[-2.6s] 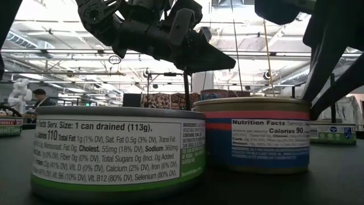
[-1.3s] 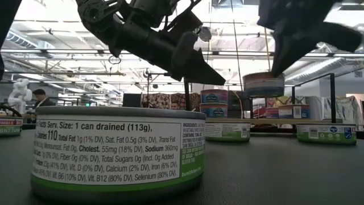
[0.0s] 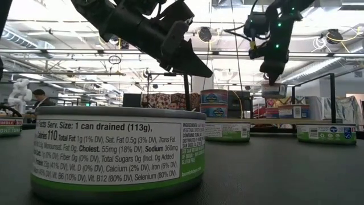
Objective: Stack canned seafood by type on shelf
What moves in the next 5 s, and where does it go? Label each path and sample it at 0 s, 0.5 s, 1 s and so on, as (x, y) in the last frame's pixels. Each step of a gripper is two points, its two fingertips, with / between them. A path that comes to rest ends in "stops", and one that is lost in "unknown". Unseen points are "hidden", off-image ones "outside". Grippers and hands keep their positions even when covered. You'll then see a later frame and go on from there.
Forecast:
blue and pink salmon can: (274, 91) (275, 99) (275, 100) (277, 101) stops
left gripper: (211, 76)/(212, 73) (211, 76)/(212, 73) (209, 79)/(211, 75) (209, 79)/(211, 75) (209, 79)/(211, 75) (209, 79)/(211, 75) (209, 79)/(211, 75) (217, 65)/(218, 61) (226, 45)/(227, 40) (227, 42)/(228, 36) (228, 38)/(229, 33)
right gripper: (272, 85)/(272, 83) (272, 95)/(273, 92) (272, 95)/(273, 93) (274, 96)/(275, 94) (273, 96)/(275, 93) (272, 94)/(274, 92) (269, 74)/(270, 71) (287, 56)/(289, 52) outside outside outside

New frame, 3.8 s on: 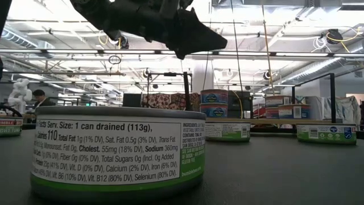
left gripper: (226, 46)/(226, 41) (227, 43)/(227, 38) (228, 40)/(228, 34) stops

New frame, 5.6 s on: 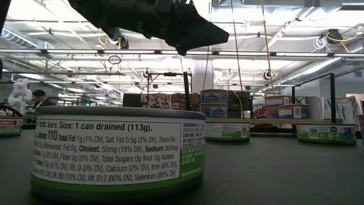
blue and pink salmon can: (363, 128) (359, 108) (329, 117) (333, 127) (335, 132) (335, 132) (334, 132) (328, 128) (307, 110) (291, 94) (286, 86)
right gripper: outside outside (332, 69)/(336, 69) outside outside outside outside (351, 109)/(357, 113) (320, 94)/(325, 94) (299, 80)/(304, 80) (294, 73)/(298, 74)

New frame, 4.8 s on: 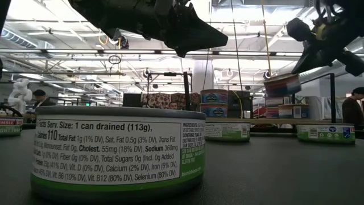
blue and pink salmon can: (283, 85) (291, 86) (290, 90) (289, 94) (292, 97) stops
left gripper: (226, 43)/(227, 38) (226, 43)/(227, 38) (226, 44)/(227, 38) (226, 44)/(227, 39) (226, 45)/(227, 39) (225, 46)/(227, 40) (225, 47)/(227, 42) (221, 56)/(223, 51) (237, 63)/(238, 59) (262, 66)/(263, 62) (247, 93)/(249, 84)
right gripper: (291, 73)/(295, 73) (299, 73)/(303, 74) (298, 77)/(301, 78) (296, 81)/(299, 82) (295, 83)/(300, 83) (285, 67)/(291, 72) (270, 42)/(272, 53) (282, 32)/(281, 46) (317, 44)/(315, 56) (321, 47)/(322, 61) (320, 44)/(319, 59)

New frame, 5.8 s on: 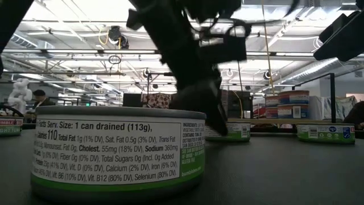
green and white tuna can: (225, 131) (224, 131) (228, 125) (251, 98) (261, 76) (264, 80) (259, 96) (256, 99) (252, 101) (251, 103) (252, 107)
left gripper: (225, 135)/(226, 121) (227, 130)/(228, 121) (233, 121)/(234, 116) (253, 90)/(254, 86) (262, 70)/(263, 67) (266, 75)/(265, 72) (261, 91)/(260, 88) (258, 94)/(257, 91) (253, 97)/(252, 93) (253, 96)/(250, 93) (257, 84)/(250, 85)
right gripper: (319, 38)/(313, 56) (319, 38)/(314, 57) (322, 42)/(319, 65) (334, 56)/(339, 90) (340, 57)/(343, 92) (339, 55)/(339, 90) stops

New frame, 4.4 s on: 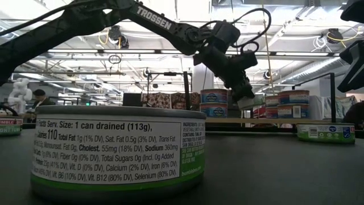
green and white tuna can: (251, 102) (252, 106) (252, 110) (252, 113) (252, 113) (250, 114) (247, 114) stops
left gripper: (253, 98)/(250, 94) (256, 87)/(250, 87) (259, 75)/(251, 80) (249, 59)/(239, 65) (180, 26)/(178, 22) (172, 30)/(170, 26) (164, 34)/(161, 30) (157, 38)/(155, 34) (157, 37)/(155, 33) (158, 34)/(156, 30) outside
right gripper: (340, 55)/(338, 89) (339, 55)/(337, 90) (338, 56)/(335, 90) (325, 53)/(323, 82) (266, 39)/(269, 40) (259, 65)/(260, 65) (253, 92)/(252, 89) (247, 113)/(245, 109) (248, 109)/(246, 105) (250, 80)/(252, 77) (263, 34)/(266, 35)

